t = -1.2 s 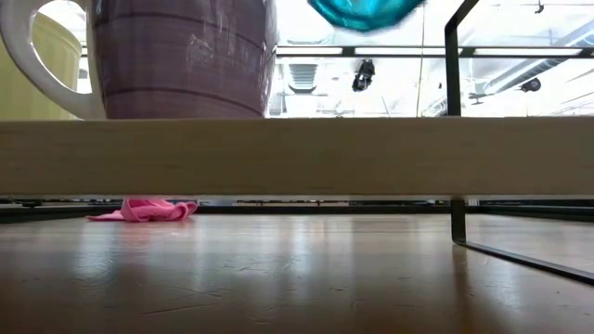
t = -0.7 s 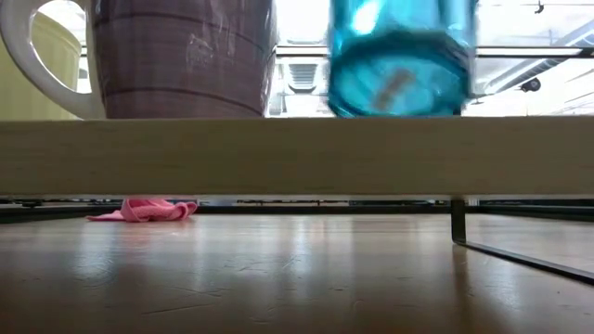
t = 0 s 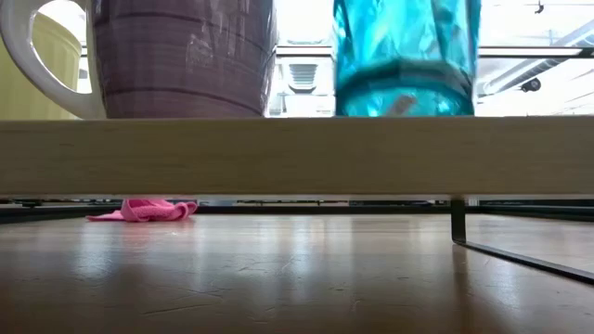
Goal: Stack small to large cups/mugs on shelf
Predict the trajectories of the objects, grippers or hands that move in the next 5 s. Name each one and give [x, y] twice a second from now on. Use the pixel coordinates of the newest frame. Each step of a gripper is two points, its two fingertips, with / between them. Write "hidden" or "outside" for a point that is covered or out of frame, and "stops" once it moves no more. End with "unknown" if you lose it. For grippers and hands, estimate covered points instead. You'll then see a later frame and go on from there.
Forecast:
turquoise faceted glass: [407, 37] [404, 48] [401, 59] [412, 64] [426, 67] [432, 68] stops

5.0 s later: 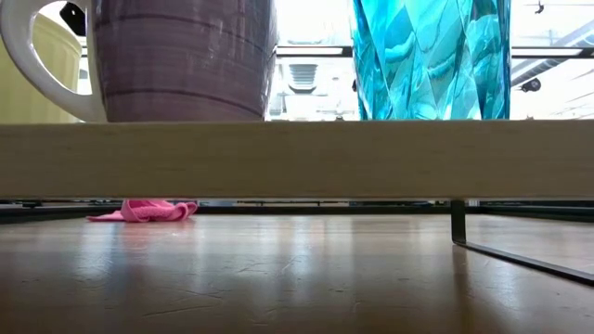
robot's left gripper: outside outside [142, 6]/outside [152, 35]/[147, 25] [154, 78]/[149, 67] stops
robot's right gripper: outside outside [483, 8]/[477, 16] [481, 38]/[476, 45] [480, 50]/[475, 57] [476, 76]/[472, 82] [475, 86]/[471, 92] stops

